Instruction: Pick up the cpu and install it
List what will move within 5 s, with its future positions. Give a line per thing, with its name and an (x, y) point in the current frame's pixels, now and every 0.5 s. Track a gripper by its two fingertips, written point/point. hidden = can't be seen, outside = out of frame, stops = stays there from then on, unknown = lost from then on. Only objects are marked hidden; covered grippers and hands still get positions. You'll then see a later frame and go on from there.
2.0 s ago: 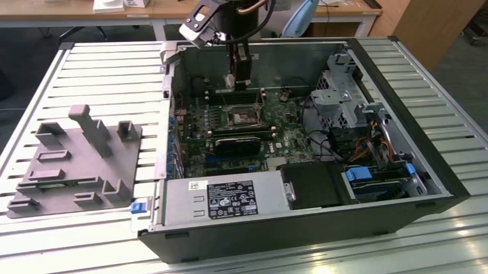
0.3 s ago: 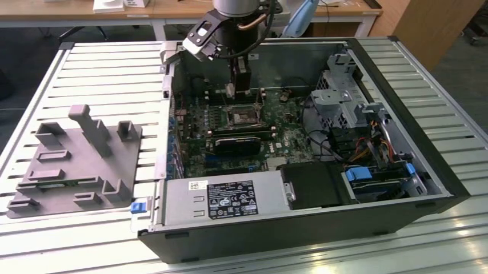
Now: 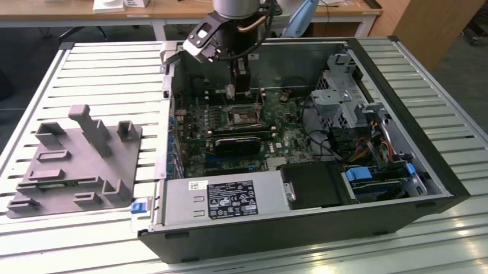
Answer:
silver square CPU: (237, 91) (239, 93) (240, 94) (242, 96) (242, 98) (242, 100) (242, 101) (242, 102) (242, 103) stops
robot gripper: (240, 99)/(239, 84) (242, 101)/(240, 87) (243, 103)/(242, 88) (245, 104)/(243, 90) (245, 107)/(244, 92) (245, 109)/(244, 94) (245, 110)/(243, 95) (245, 111)/(243, 96) (245, 112)/(243, 97) stops

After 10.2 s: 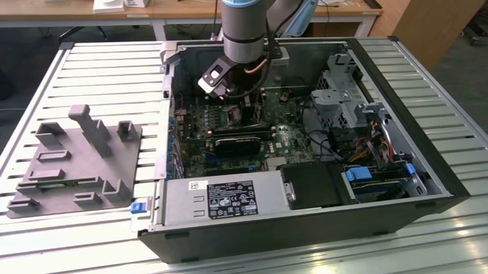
robot gripper: (246, 123)/(244, 108) (246, 123)/(244, 108) (246, 123)/(244, 108) (246, 124)/(244, 108) (246, 124)/(244, 108) (246, 123)/(244, 107) (245, 122)/(244, 105) (244, 117)/(243, 107) (244, 114)/(243, 108) stops

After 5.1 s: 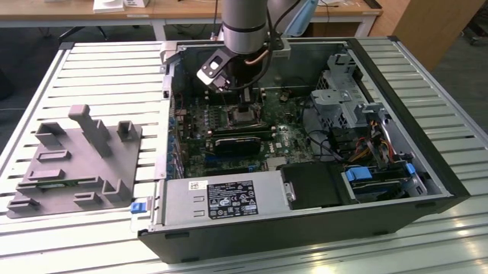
robot gripper: (243, 111)/(243, 108) (243, 111)/(243, 108) (243, 110)/(243, 107) (243, 109)/(243, 106) (243, 108)/(243, 105) (243, 107)/(243, 104) (243, 105)/(243, 102) (243, 103)/(243, 99) (244, 97)/(244, 94) (245, 93)/(245, 90) (245, 93)/(245, 90)

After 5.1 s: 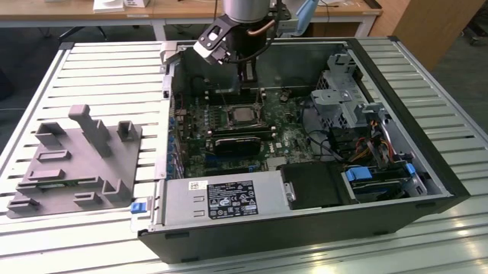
robot gripper: (246, 93)/(246, 90) (247, 91)/(247, 88) (251, 91)/(251, 88) (255, 91)/(255, 88) (257, 91)/(257, 88) (259, 91)/(259, 88) (262, 92)/(262, 89) (264, 92)/(264, 89) (266, 92)/(266, 89) (269, 93)/(269, 90) (269, 95)/(269, 92)

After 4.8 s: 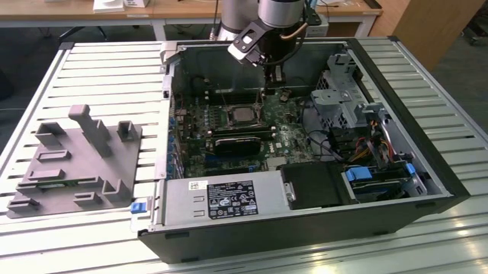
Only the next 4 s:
metal CPU socket retention plate: (259, 105) (259, 105) (258, 105) (248, 112) (245, 114) stops
robot gripper: (270, 94)/(270, 91) (268, 96)/(268, 93) (266, 97)/(266, 94) (264, 100)/(264, 97) (261, 103)/(261, 100) (256, 105)/(256, 102) (251, 106)/(251, 103) (246, 107)/(246, 104) (240, 109)/(240, 106)

